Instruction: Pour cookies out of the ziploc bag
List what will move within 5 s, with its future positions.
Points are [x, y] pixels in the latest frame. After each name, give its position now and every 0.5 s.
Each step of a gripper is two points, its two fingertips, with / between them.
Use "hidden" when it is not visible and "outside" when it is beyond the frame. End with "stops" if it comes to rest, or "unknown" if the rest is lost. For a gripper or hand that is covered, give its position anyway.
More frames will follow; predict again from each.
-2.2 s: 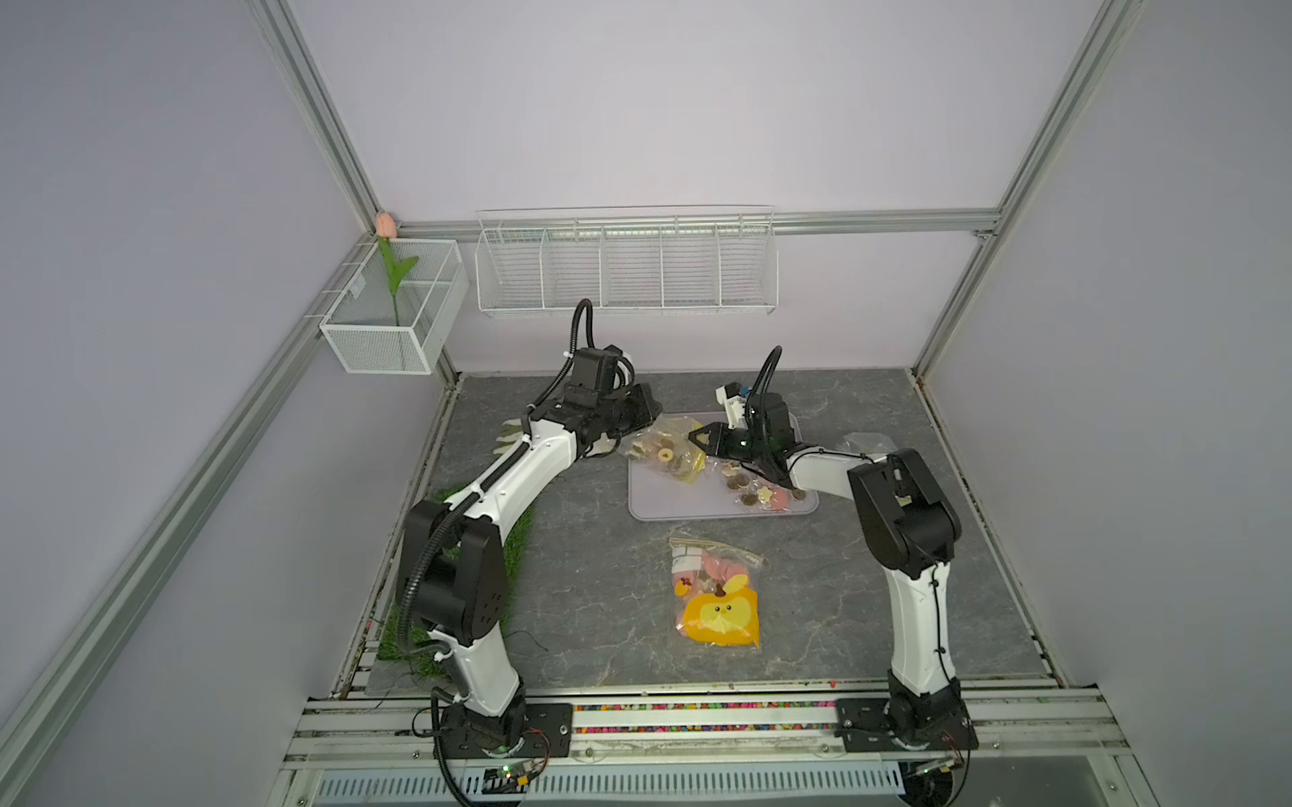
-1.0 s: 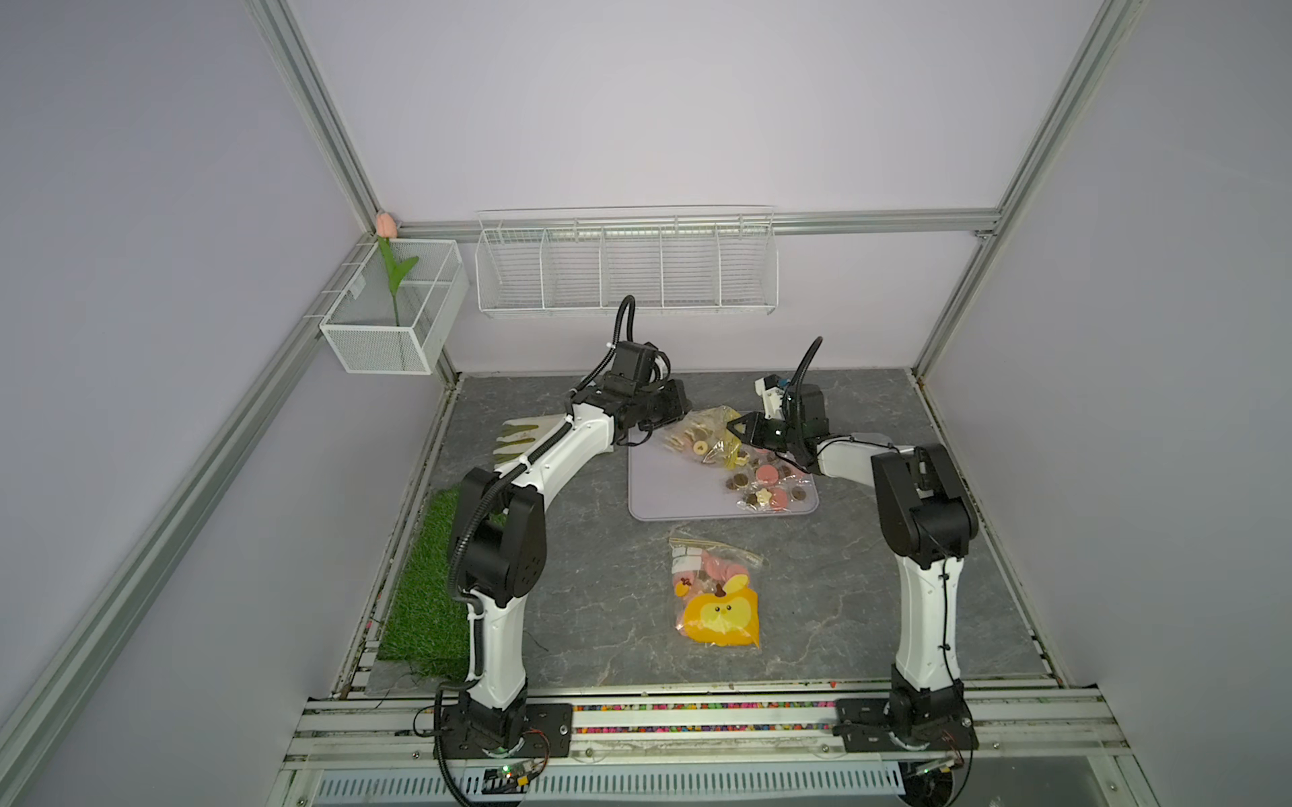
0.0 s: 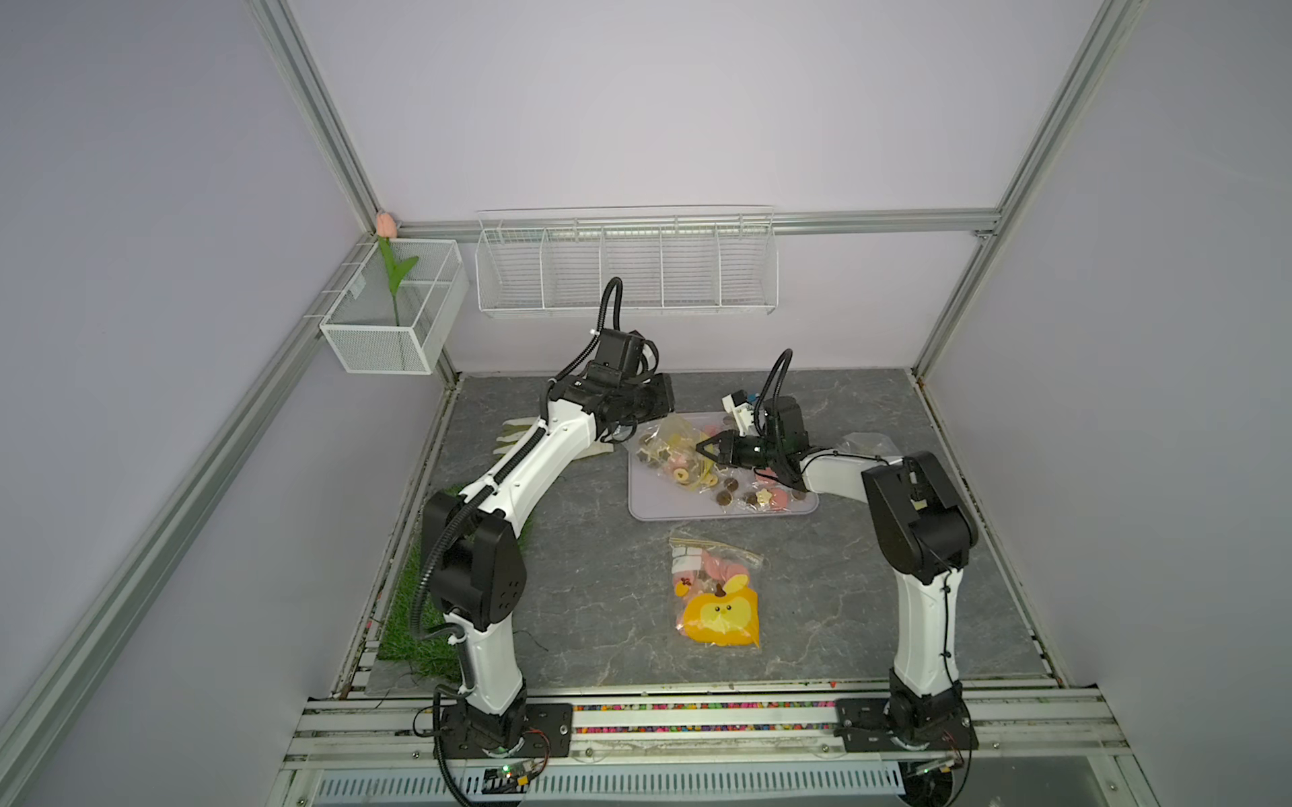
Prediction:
clear ziploc bag with yellow print: [680, 454] [702, 452] [695, 454] [681, 456] [686, 452] [700, 442] [686, 439] [689, 434] [700, 430] [707, 431] [713, 435]
robot's left gripper: [673, 402]/[675, 402] [687, 412]/[689, 412] [684, 405]/[686, 405] [673, 403]/[675, 402] [676, 404]/[678, 403] [687, 395]/[689, 395] [671, 389]/[673, 388] [671, 384]/[672, 383] [678, 381]/[680, 380] [688, 380]/[690, 380] [729, 378]/[731, 378]
robot's right gripper: [696, 444]/[697, 445] [722, 438]/[722, 438] [711, 445]/[712, 445] [691, 444]/[692, 444] [706, 436]/[706, 437] [717, 431]/[718, 432] [701, 429]/[702, 429] [700, 424]/[701, 425] [714, 416]/[715, 416] [726, 421]/[727, 421] [727, 425]/[728, 426]

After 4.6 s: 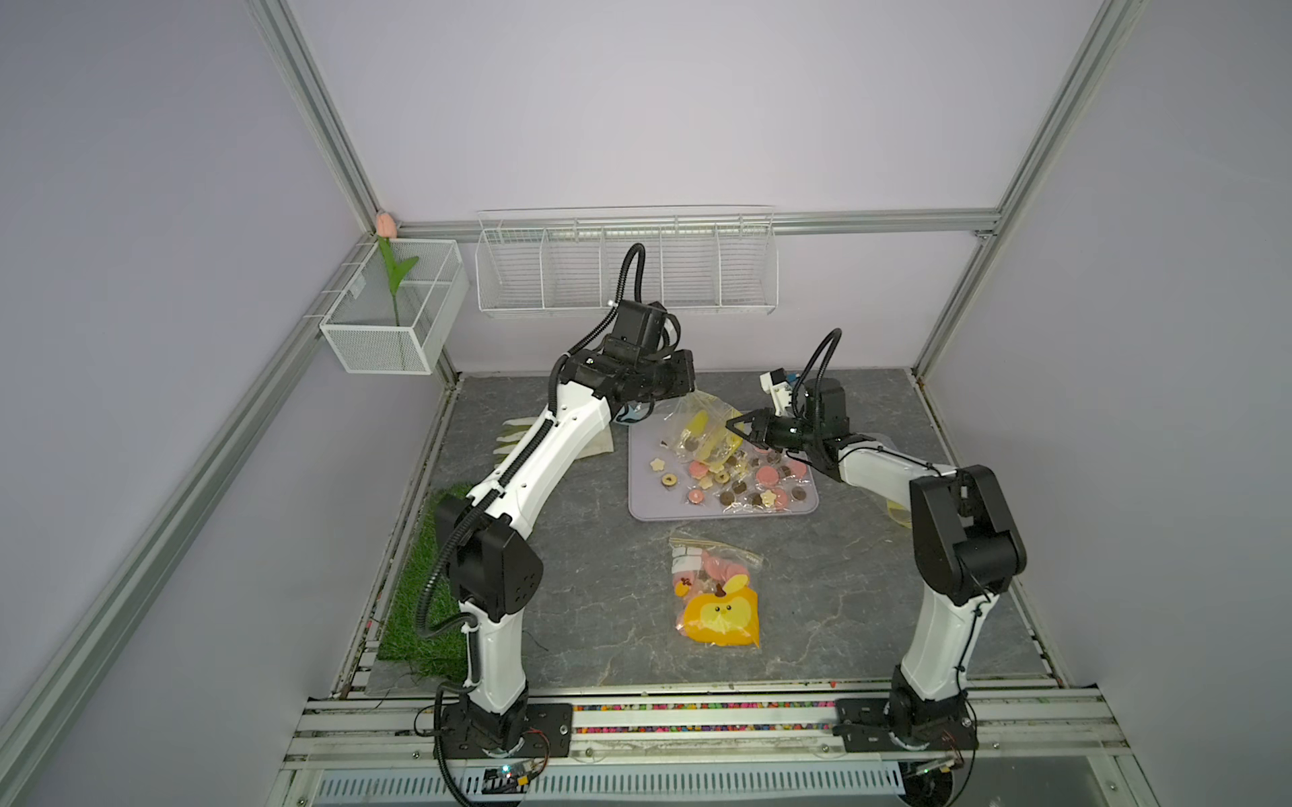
clear ziploc bag with yellow print: [709, 432] [715, 436] [713, 438] [714, 439] [718, 440] [719, 440] [709, 438] [722, 431] [734, 429] [745, 434] [760, 441]
robot's left gripper: [693, 378]/[695, 378] [730, 381]/[733, 380] [736, 385]/[738, 384] [734, 385]/[736, 384] [731, 386]/[733, 386] [732, 385]/[734, 385] [736, 385]/[738, 385] [723, 373]/[725, 372] [722, 381]/[724, 380] [720, 380]/[721, 379] [718, 392]/[728, 388]
robot's right gripper: [727, 422]/[728, 422] [728, 428]/[729, 428] [728, 431]/[730, 432] [727, 431]/[736, 437] [737, 430]/[754, 439] [737, 435]/[758, 444] [727, 441]/[749, 449] [747, 441]/[767, 448] [749, 455]/[765, 458] [757, 448]/[765, 444] [773, 447]/[773, 447]

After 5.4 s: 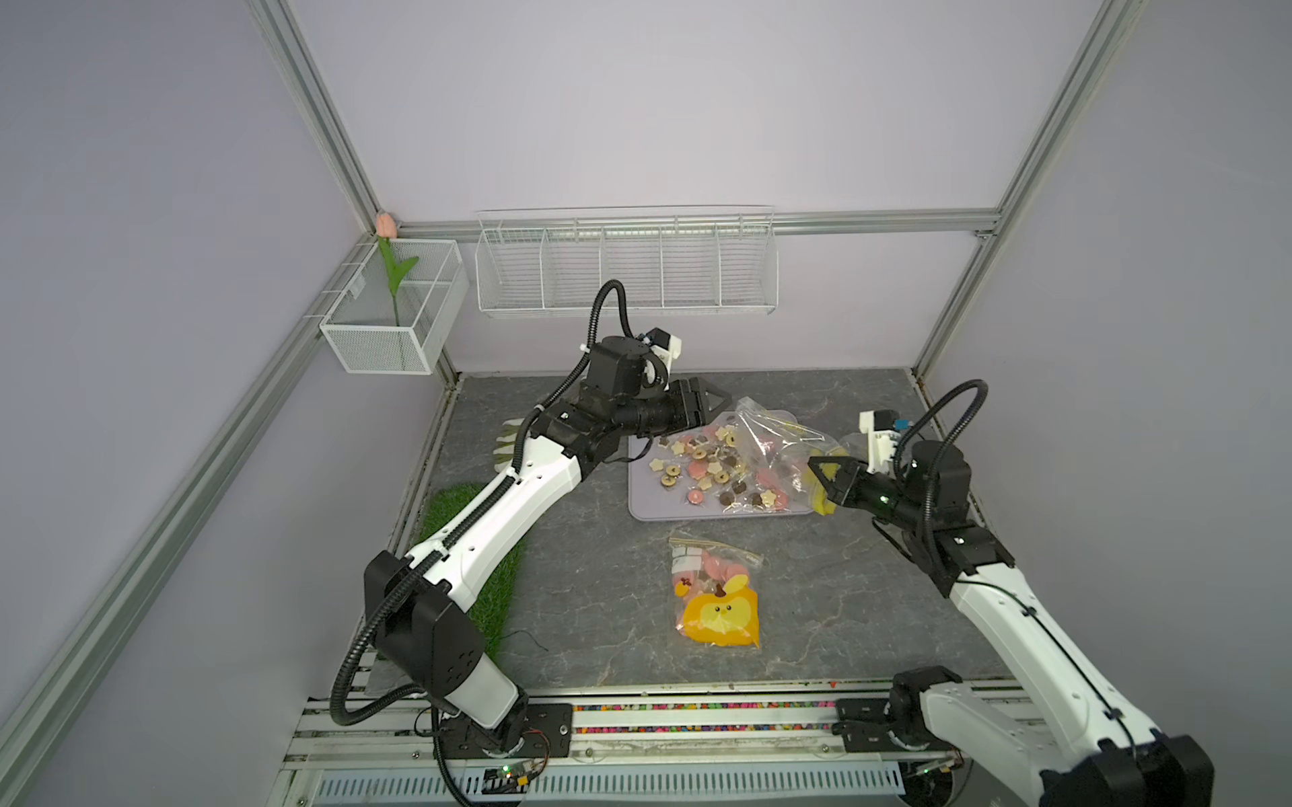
clear ziploc bag with yellow print: [789, 454] [866, 490] [872, 506] stops
robot's left gripper: [703, 410]/[731, 401] [677, 449]/[712, 440] [658, 493]/[695, 483] [647, 514]/[686, 503] [654, 538]/[685, 522] [663, 541]/[687, 528] [671, 543]/[692, 532] [679, 542]/[686, 538] [685, 540]/[686, 539] [696, 526]/[697, 525] [713, 505]/[714, 505]
robot's right gripper: [812, 461]/[813, 461] [876, 493]/[878, 494] [890, 507]/[907, 523] [892, 508]/[926, 541] [865, 492]/[897, 516] [802, 502]/[834, 519] [796, 506]/[827, 522] [798, 506]/[830, 522] [799, 507]/[831, 522] [794, 507]/[825, 519] [764, 523]/[790, 521]

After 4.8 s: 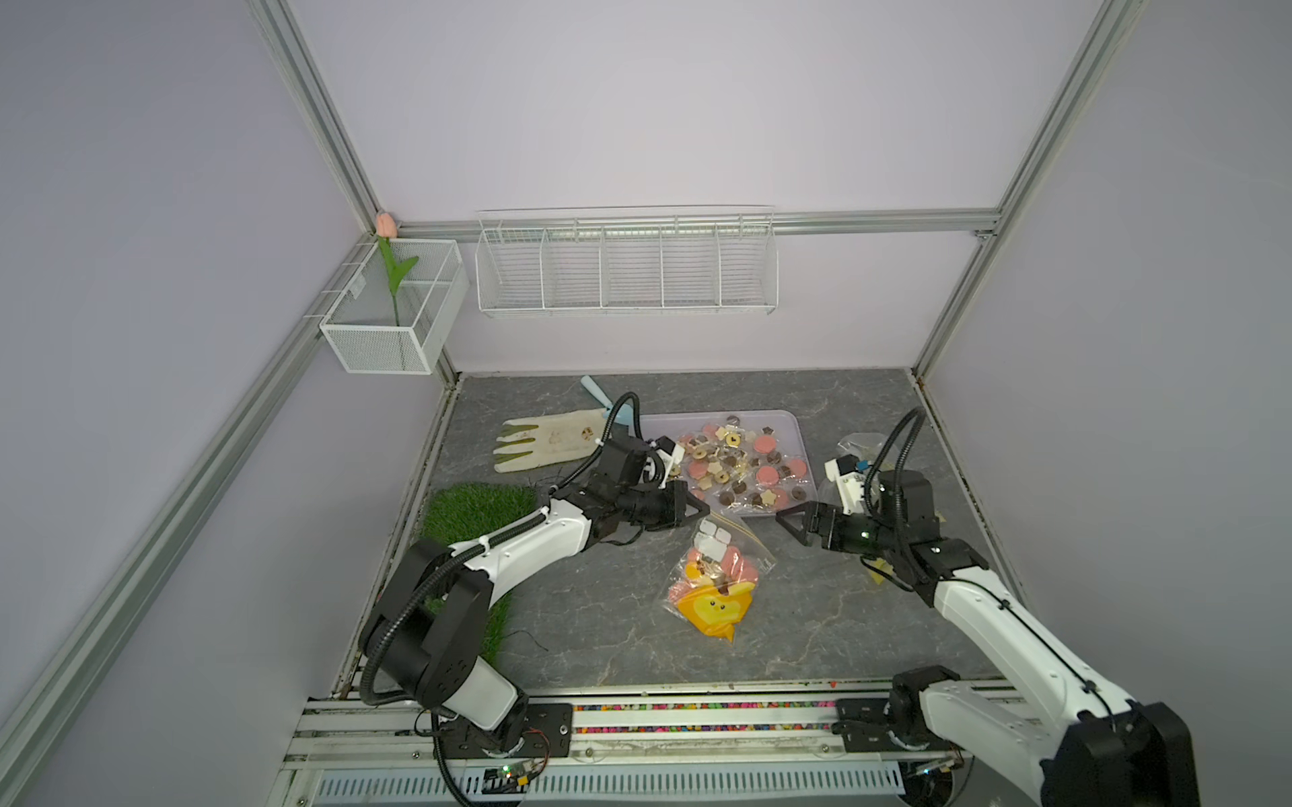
yellow chick ziploc bag of pink cookies: [717, 575] [712, 571] [709, 567] [707, 559] [707, 559] [709, 556] [707, 556] [700, 559] stops
robot's left gripper: [707, 512]/[708, 512] [714, 516]/[715, 516] [711, 527]/[712, 527] [710, 524]/[712, 524] [709, 523]/[710, 523] [689, 509]/[704, 512] [657, 501]/[683, 500] [656, 503]/[684, 499] [674, 515]/[701, 511] [694, 510]/[709, 508] [700, 509]/[702, 509]
robot's right gripper: [776, 517]/[805, 521] [752, 528]/[773, 518] [734, 550]/[746, 532] [732, 555]/[738, 546] [730, 559]/[734, 555] [732, 555]/[733, 554] [725, 544]/[726, 543] [713, 539]/[714, 539] [699, 538]/[700, 537] [693, 537]/[694, 536] [685, 542]/[707, 535]

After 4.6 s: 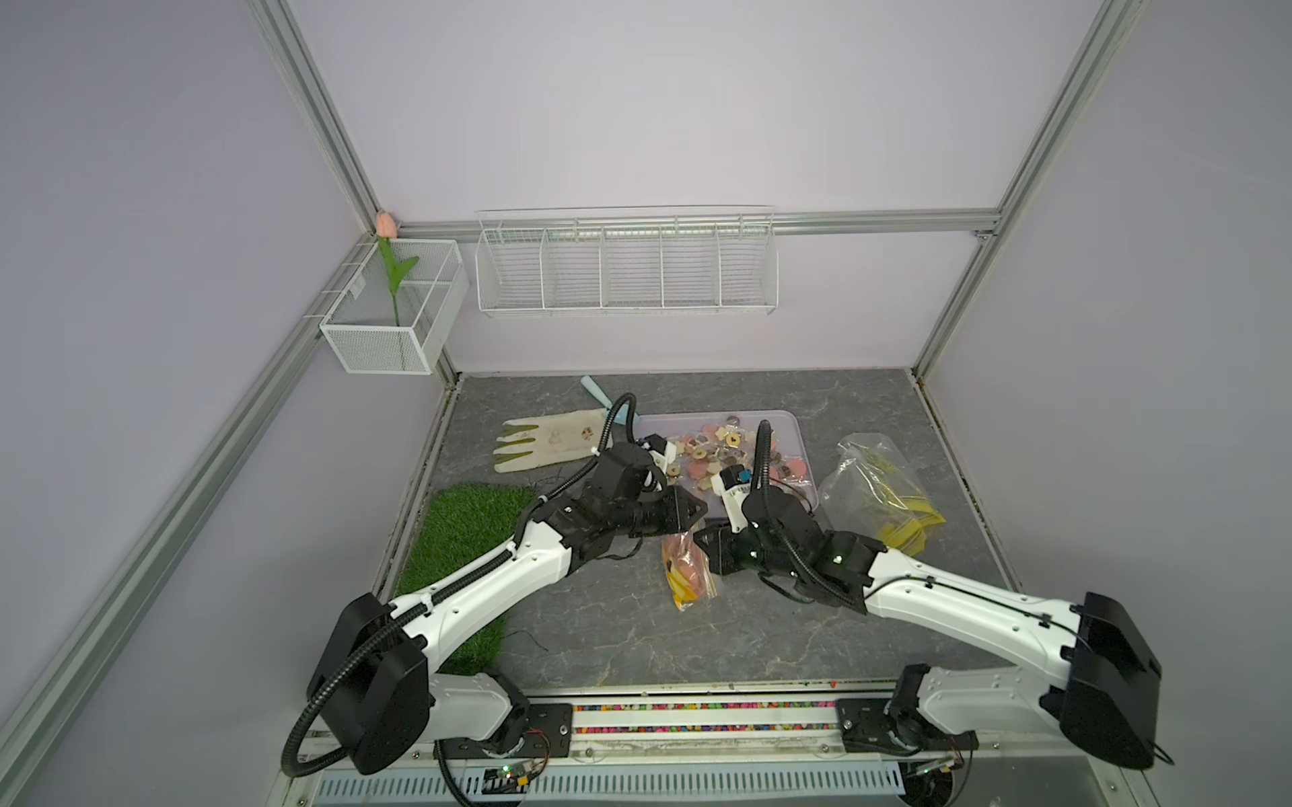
robot's left gripper: [697, 510]/[706, 509] [701, 508]/[703, 508] [704, 510]/[705, 510] [707, 510]/[709, 510] [703, 509]/[713, 508] [696, 519]/[709, 518] [709, 529]/[711, 529] [710, 532]/[712, 532] [706, 542]/[707, 542] [701, 545]/[702, 545] [695, 538]/[708, 536]
robot's right gripper: [693, 536]/[694, 536] [687, 542]/[712, 532] [714, 545]/[726, 540] [702, 550]/[709, 547] [696, 550]/[697, 550] [698, 551]/[699, 550] [694, 552]/[703, 548] [714, 553]/[725, 548] [723, 541]/[733, 539] [705, 538]/[715, 537] [701, 556]/[711, 555]

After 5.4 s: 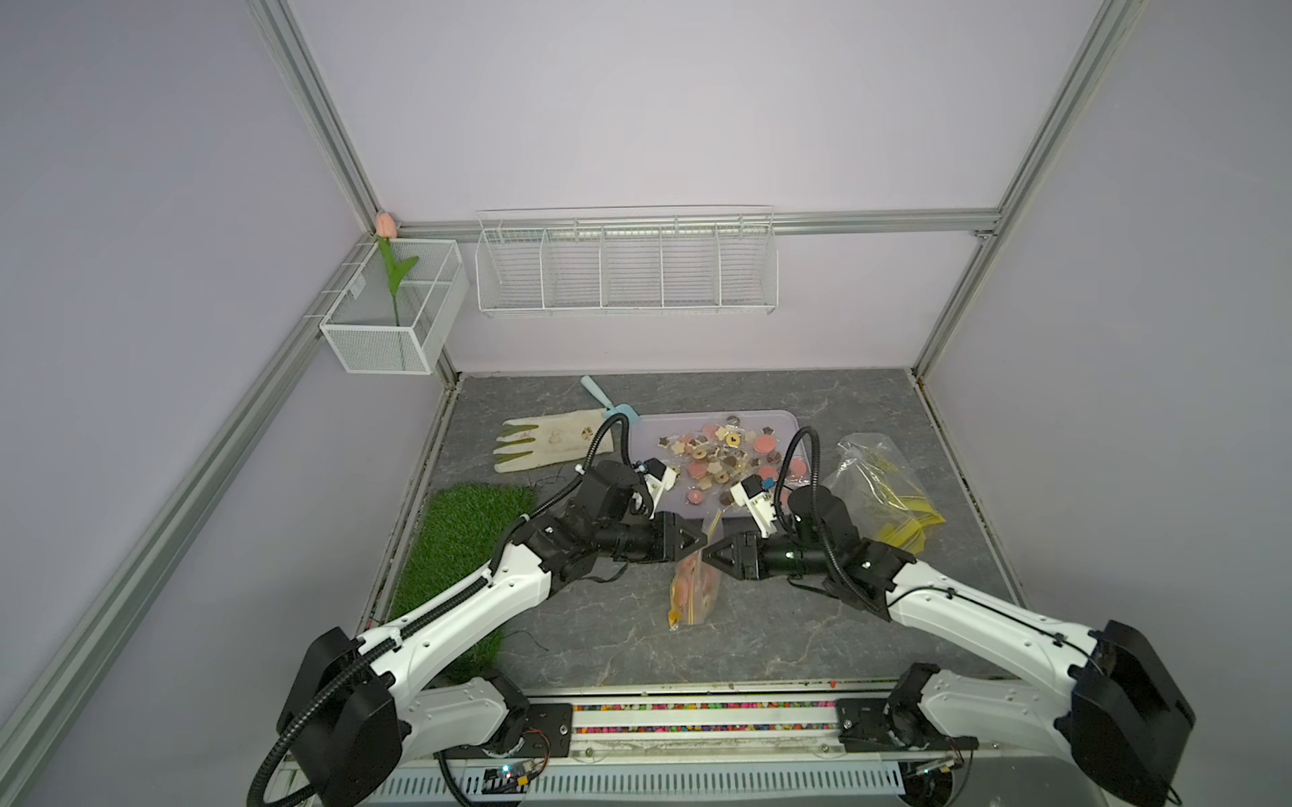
robot's right gripper: [700, 556]/[709, 554] [695, 559]/[705, 557] [692, 559]/[701, 556] [698, 549]/[707, 547] [693, 526]/[703, 526] stops

